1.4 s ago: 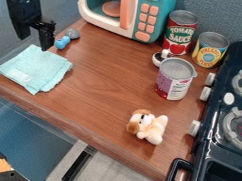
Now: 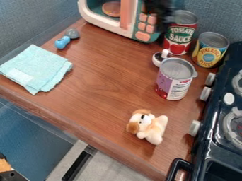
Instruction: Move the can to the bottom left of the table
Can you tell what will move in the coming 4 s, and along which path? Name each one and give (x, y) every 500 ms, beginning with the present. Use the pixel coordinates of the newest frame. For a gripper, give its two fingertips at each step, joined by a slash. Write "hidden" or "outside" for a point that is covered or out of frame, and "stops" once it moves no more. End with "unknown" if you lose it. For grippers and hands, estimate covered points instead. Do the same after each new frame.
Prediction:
purple and white can: (175, 79) (175, 79) (168, 79) (149, 80) (130, 81) (109, 82) (81, 87) (69, 90) (69, 90)
black robot gripper: (150, 16)/(161, 32) (193, 38)/(206, 54) (207, 53)/(220, 70) (178, 59)/(190, 78) (150, 66)/(160, 85) (121, 71)/(130, 92) (93, 74)/(103, 95) (86, 68)/(96, 89) (95, 56)/(105, 77)

